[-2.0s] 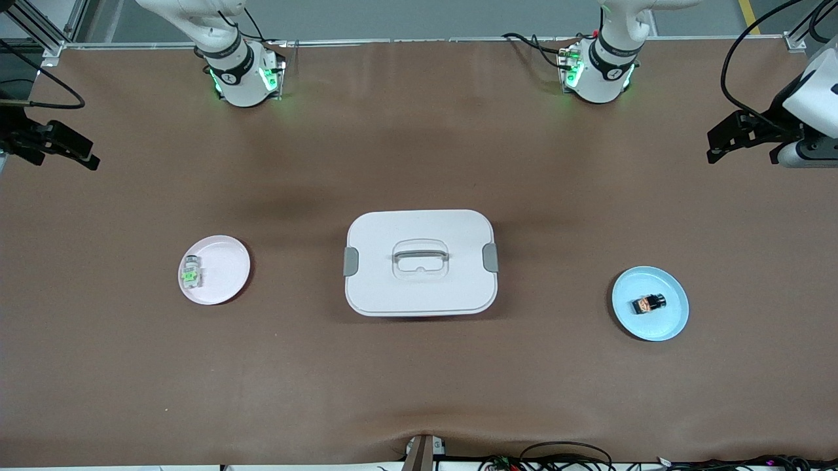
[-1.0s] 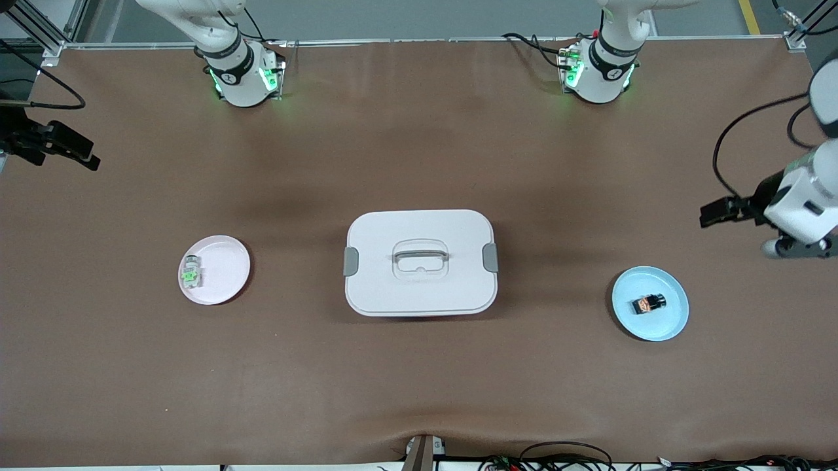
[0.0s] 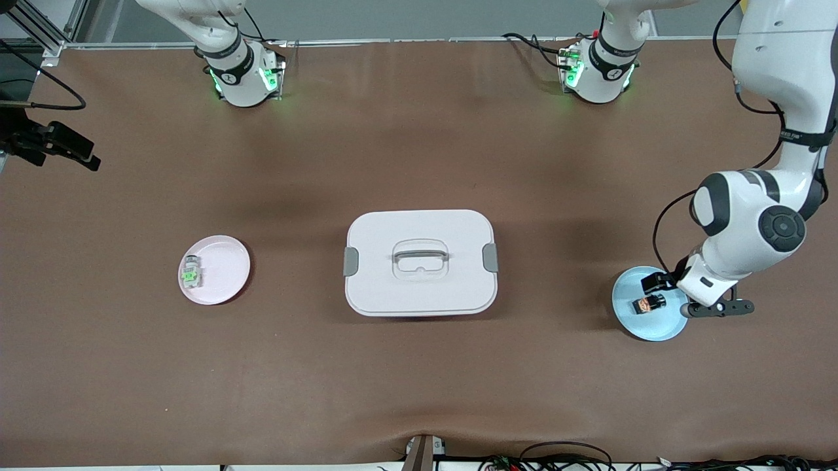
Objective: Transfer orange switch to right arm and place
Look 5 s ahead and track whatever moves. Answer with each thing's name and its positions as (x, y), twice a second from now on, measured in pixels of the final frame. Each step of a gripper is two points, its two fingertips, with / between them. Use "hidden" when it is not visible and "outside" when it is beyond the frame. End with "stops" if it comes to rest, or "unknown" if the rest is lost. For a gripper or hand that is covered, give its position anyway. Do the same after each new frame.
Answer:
orange and black switch: (649, 304) (649, 304) (649, 304) (648, 295) (647, 287) (646, 279) (598, 245) (532, 201) (480, 168) (449, 161) (427, 160)
robot's left gripper: (648, 292)/(685, 290) (638, 303)/(673, 299) (634, 306)/(667, 302) (640, 307)/(665, 303) (646, 310)/(671, 305) (639, 284)/(668, 279) (585, 247)/(614, 237) (519, 204)/(545, 188) (471, 171)/(497, 152) (440, 161)/(464, 140) (416, 170)/(438, 148)
robot's right gripper: (47, 162)/(97, 167) (47, 162)/(98, 167) (48, 163)/(98, 167) (48, 163)/(99, 167) (49, 163)/(100, 167) (56, 166)/(106, 170) (66, 171)/(116, 174) (101, 177)/(151, 176) (208, 171)/(250, 171) (300, 164)/(335, 169) (364, 141)/(392, 145)

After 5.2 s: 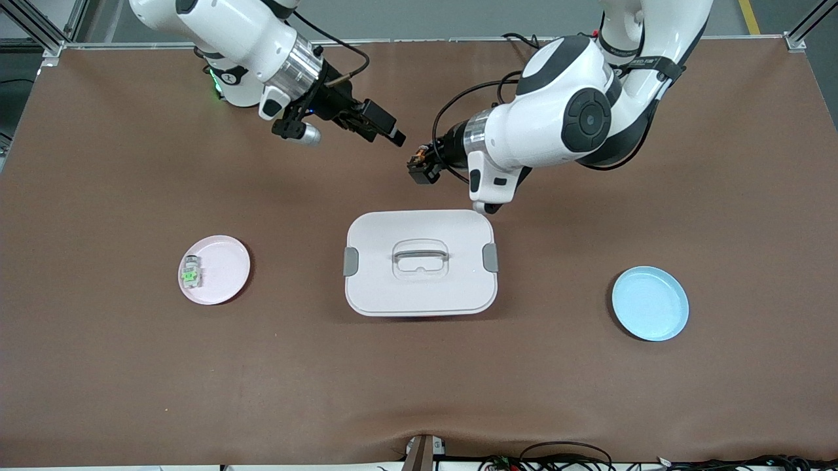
orange and black switch: (420, 161) (414, 161) (411, 163) (411, 164) (410, 164) (409, 164) (404, 166) (376, 170) (299, 179) (214, 200) (173, 226)
robot's left gripper: (411, 168)/(433, 145) (405, 166)/(426, 142) (403, 170)/(423, 145) (403, 170)/(423, 145) (402, 170)/(423, 145) (401, 171)/(421, 147) (402, 181)/(430, 148) (466, 235)/(496, 206) (589, 277)/(626, 254) (647, 260)/(697, 244) (685, 221)/(741, 215)
robot's right gripper: (376, 138)/(403, 143) (393, 137)/(417, 143) (411, 142)/(436, 149) (410, 148)/(435, 156) (414, 150)/(435, 157) (420, 156)/(431, 159) (420, 157)/(430, 160) (387, 162)/(401, 163) (299, 166)/(316, 161) (191, 201)/(206, 188) (153, 234)/(163, 219)

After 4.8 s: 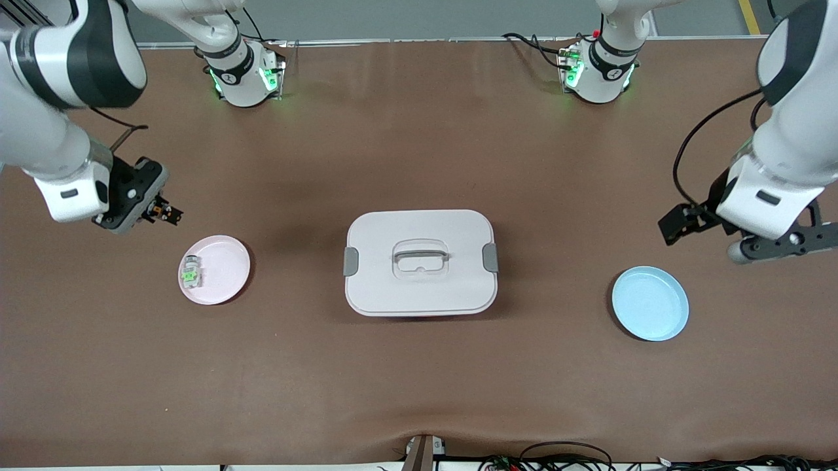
orange and black switch: (169, 213) (182, 251) (203, 262) (219, 264) (225, 262) stops
robot's left gripper: (669, 241)/(724, 231) (711, 182)/(770, 180) (699, 160)/(757, 158) (697, 157)/(754, 155) (699, 154)/(756, 152) (706, 155)/(764, 152) (710, 155)/(767, 152) (710, 155)/(767, 152) (713, 151)/(770, 147) stops
robot's right gripper: (152, 219)/(164, 203) (166, 257)/(173, 242) (189, 271)/(194, 257) (209, 273)/(213, 259) (214, 272)/(217, 258) (215, 268)/(218, 254) (207, 282)/(215, 248) (177, 284)/(195, 250) (152, 283)/(188, 262) (146, 274)/(186, 273) (117, 267)/(162, 269)

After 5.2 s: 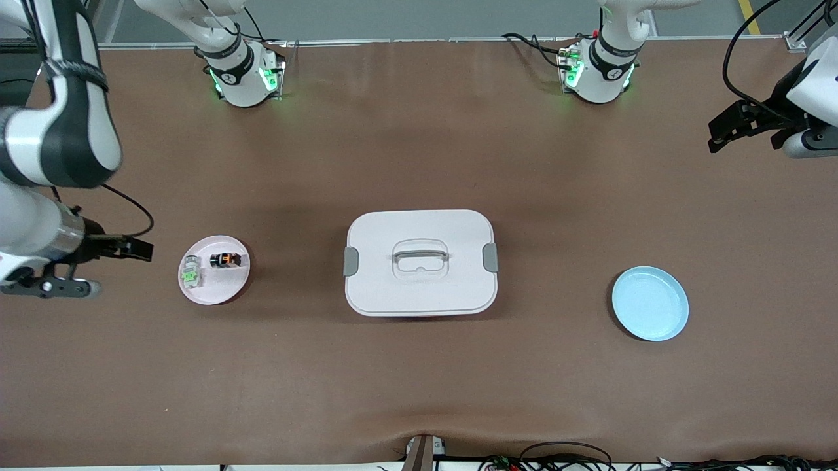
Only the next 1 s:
robot's right gripper: (101, 254)/(148, 257) (49, 199)/(103, 204) (44, 171)/(96, 173)

